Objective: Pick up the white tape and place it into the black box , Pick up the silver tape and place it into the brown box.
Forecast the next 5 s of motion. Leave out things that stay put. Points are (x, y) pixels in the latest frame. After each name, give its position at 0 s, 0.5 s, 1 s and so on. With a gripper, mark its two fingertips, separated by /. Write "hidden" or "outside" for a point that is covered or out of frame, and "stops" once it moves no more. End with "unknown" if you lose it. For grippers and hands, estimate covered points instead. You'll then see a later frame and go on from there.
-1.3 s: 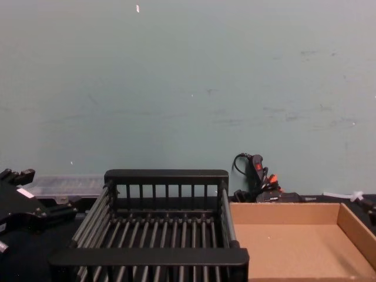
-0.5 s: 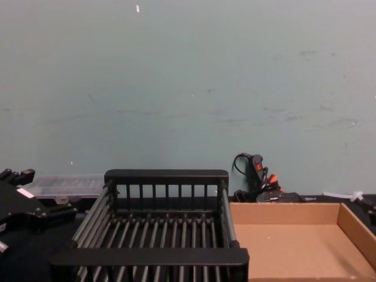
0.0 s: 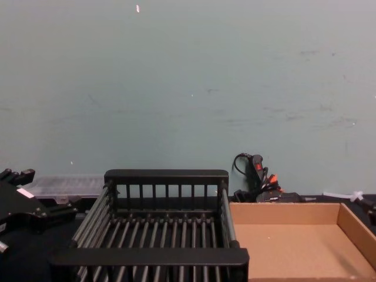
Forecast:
robot's right gripper: (365, 197)/outside (365, 197)/outside (362, 198)/outside (353, 204)/outside (358, 220)/outside (368, 254)/outside outside outside outside outside outside

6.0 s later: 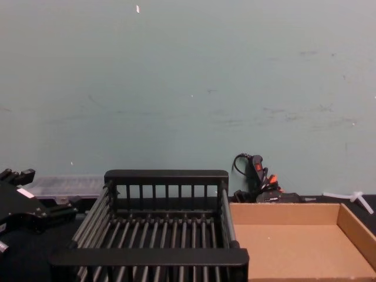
silver tape roll: hidden hidden (353, 230) (332, 205) (307, 197) (299, 211) (298, 225) (300, 236) (303, 248) stops
robot's right gripper: outside outside outside (341, 176)/(348, 175) (314, 173)/(320, 171) (309, 198)/(315, 197) (308, 205)/(314, 203) (303, 206)/(317, 202) (293, 207)/(325, 200) (289, 208)/(329, 199) (294, 199)/(335, 190)

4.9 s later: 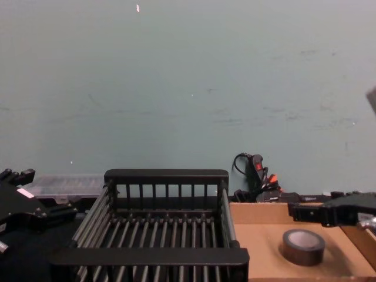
robot's right gripper: (292, 202)/(333, 194) (304, 207)/(344, 194) (314, 272)/(353, 246) outside outside outside outside outside outside outside outside

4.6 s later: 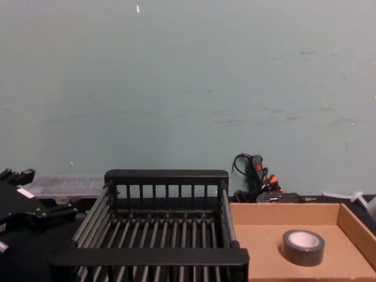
white tape roll: hidden hidden hidden hidden (275, 281) (257, 234) (215, 208) (182, 193) (183, 219) (184, 245) (184, 255)
robot's right gripper: outside outside outside outside (293, 273)/(297, 270) (273, 200)/(277, 198) (229, 170)/(233, 168) (199, 172)/(203, 171) (197, 188)/(201, 187) (191, 188)/(204, 184) (180, 191)/(212, 181)

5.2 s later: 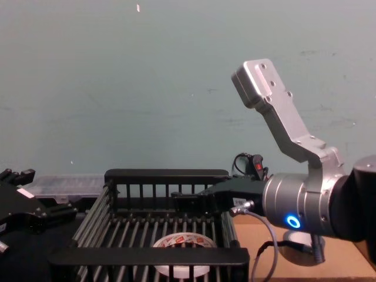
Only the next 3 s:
robot's right gripper: (177, 192)/(216, 180) (178, 185)/(220, 172) (237, 148)/(279, 141) (298, 170)/(344, 160) (317, 204)/(362, 192) stops

